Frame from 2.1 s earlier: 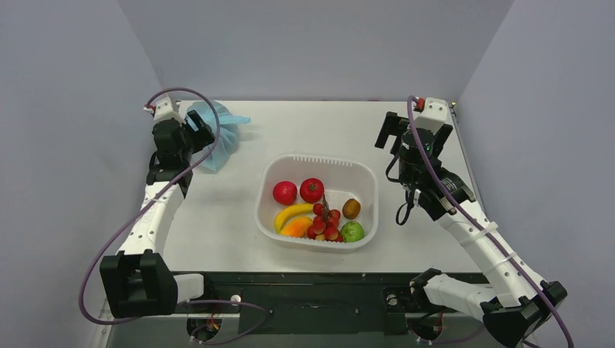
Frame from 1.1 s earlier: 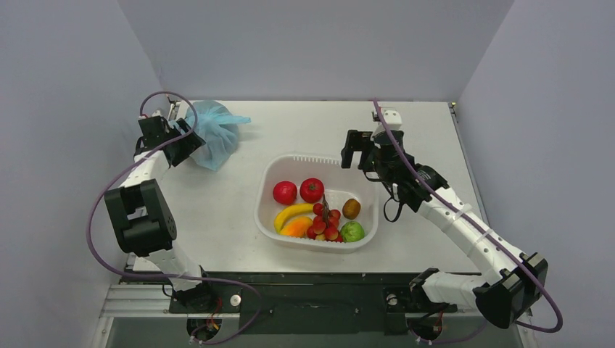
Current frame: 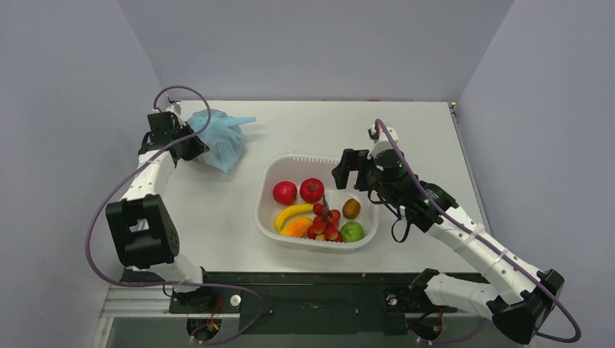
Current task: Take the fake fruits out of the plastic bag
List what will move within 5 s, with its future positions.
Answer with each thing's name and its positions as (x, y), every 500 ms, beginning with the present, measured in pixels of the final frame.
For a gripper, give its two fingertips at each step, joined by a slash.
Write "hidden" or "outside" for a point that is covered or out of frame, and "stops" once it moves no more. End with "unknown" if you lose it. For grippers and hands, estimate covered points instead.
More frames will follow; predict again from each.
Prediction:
light blue plastic bag: (217, 140) (229, 183) (232, 205) (230, 206) (230, 206) (229, 205) (227, 204) (226, 204) (228, 205) (227, 208) (227, 218)
robot's left gripper: (207, 148)/(208, 147) (231, 190)/(232, 189) (200, 198)/(216, 190) (187, 166)/(206, 158) (205, 187)/(217, 182) (215, 185)/(218, 184) (219, 184)/(220, 184) (220, 183)/(221, 182) (216, 182)/(218, 181) (210, 182)/(212, 182) (199, 184)/(201, 184)
robot's right gripper: (333, 172)/(363, 169) (310, 172)/(340, 166) (268, 162)/(298, 150) (245, 186)/(271, 170) (248, 194)/(272, 176) (234, 205)/(254, 182) (228, 211)/(244, 187) (226, 202)/(243, 185) (233, 194)/(238, 189) (235, 211)/(237, 209) (238, 231)/(240, 229)

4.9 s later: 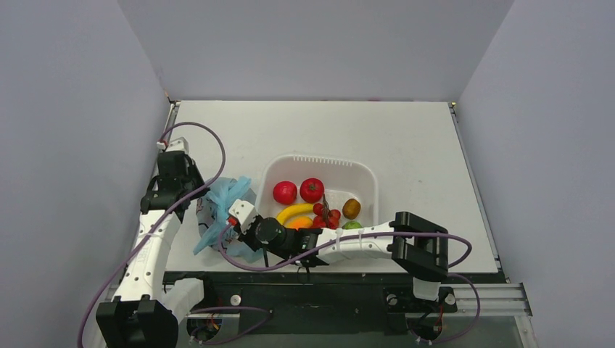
light blue plastic bag: (227, 218) (227, 218) (228, 219) (229, 219) (228, 218) (232, 219) (236, 221) (227, 216) (209, 217) stops
robot's left gripper: (201, 184)/(203, 184) (198, 183)/(200, 183) (199, 182)/(201, 181) (200, 181)/(201, 181) (195, 183)/(197, 182) (190, 176)/(204, 168) (220, 196)/(241, 177) (212, 182)/(213, 180) (168, 174)/(169, 172) (174, 183)/(196, 161) (188, 183)/(201, 172)
robot's right gripper: (237, 229)/(238, 227) (243, 239)/(249, 229) (212, 218)/(226, 199) (221, 221)/(225, 215) (250, 234)/(252, 232) (249, 217)/(251, 215) (249, 216)/(251, 214) (247, 225)/(248, 223) (246, 213)/(249, 210) (241, 225)/(255, 207) (211, 224)/(225, 202)

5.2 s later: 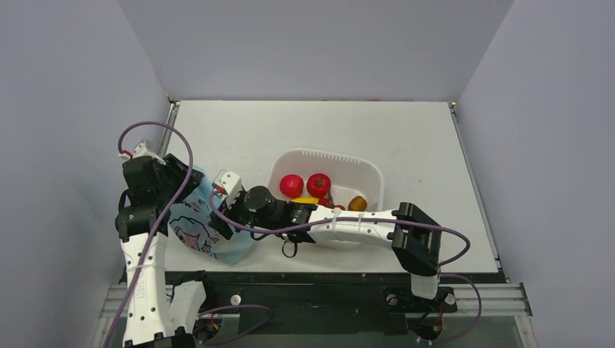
light blue plastic bag: (207, 219) (207, 217) (209, 199) (217, 185) (221, 183) (220, 184) (217, 184) (215, 182) (214, 177) (214, 177) (218, 181)
robot's left gripper: (191, 182)/(201, 173) (194, 174)/(195, 173) (191, 142)/(193, 141) (189, 143)/(190, 141) (193, 154)/(194, 153) (185, 139)/(186, 138) (182, 142)/(189, 131) (165, 173)/(185, 155) (202, 197)/(212, 184) (218, 191)/(218, 190) (224, 196)/(225, 196)
robot's right gripper: (210, 223)/(222, 204) (232, 215)/(234, 212) (236, 206)/(238, 204) (225, 206)/(239, 190) (214, 183)/(234, 166) (226, 198)/(227, 196) (226, 220)/(228, 218) (226, 208)/(227, 206) (226, 208)/(227, 206) (222, 216)/(228, 208) (225, 173)/(242, 159)

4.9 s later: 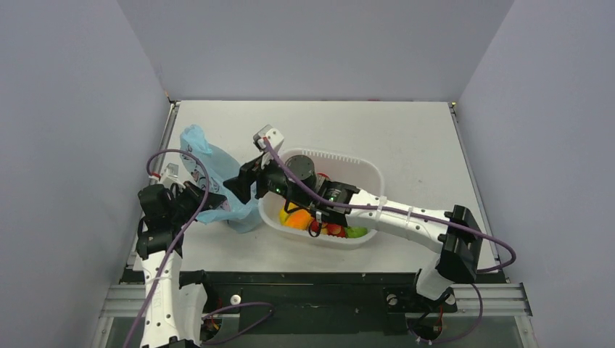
light blue plastic bag: (218, 181) (219, 180) (220, 180) (220, 180) (218, 180) (220, 179) (224, 177) (223, 177) (218, 183) (214, 188) (207, 191)
robot's left gripper: (223, 196)/(224, 196) (227, 195)/(228, 194) (223, 197)/(224, 197) (189, 203)/(190, 202) (162, 209)/(163, 208) (176, 201)/(178, 200) (201, 194)/(202, 193) (205, 193)/(206, 192) (194, 197)/(203, 191) (169, 201)/(194, 185) (159, 214)/(180, 189)
robot's right gripper: (225, 182)/(242, 167) (219, 189)/(235, 179) (225, 189)/(227, 188) (257, 156)/(259, 155) (258, 117)/(260, 116) (245, 116)/(255, 114) (238, 146)/(263, 138) (234, 171)/(251, 171) (247, 202)/(249, 202) (246, 209)/(248, 208) (241, 222)/(243, 220)

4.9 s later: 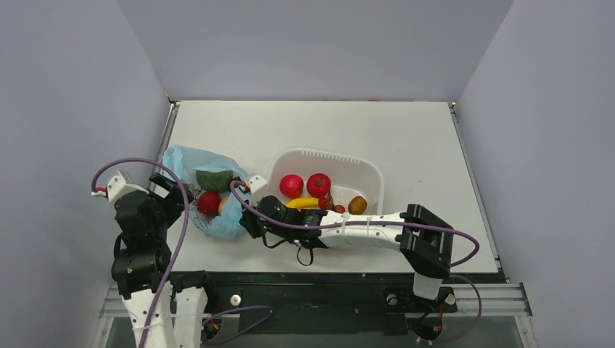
light blue plastic bag: (207, 191) (211, 189) (214, 190) (214, 191) (215, 188) (218, 186) stops
robot's left gripper: (162, 207)/(184, 184) (171, 221)/(189, 200) (175, 207)/(197, 188) (174, 211)/(198, 193) (197, 201)/(199, 200) (198, 199)/(200, 198) stops
robot's right gripper: (241, 221)/(242, 220) (242, 224)/(244, 223) (243, 233)/(244, 232) (243, 236)/(245, 234) (244, 236)/(252, 229) (214, 184)/(224, 178) (217, 201)/(225, 195) (219, 201)/(228, 194) (225, 218)/(241, 203) (222, 215)/(240, 199) (220, 206)/(235, 193)

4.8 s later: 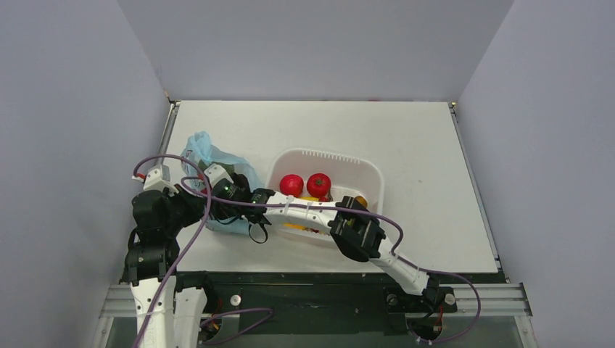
small round orange fruit: hidden (226, 209) (226, 209) (226, 209) (226, 209) hidden hidden (219, 160) (253, 164) (341, 180) hidden
robot's right gripper: (221, 210)/(237, 196) (218, 184)/(222, 181) (217, 161)/(221, 159) (213, 197)/(224, 190) (218, 212)/(236, 196) (221, 223)/(239, 206) (218, 217)/(234, 202) (208, 170)/(229, 159) (243, 174)/(263, 164) (331, 167)/(354, 166) (335, 177)/(357, 176)

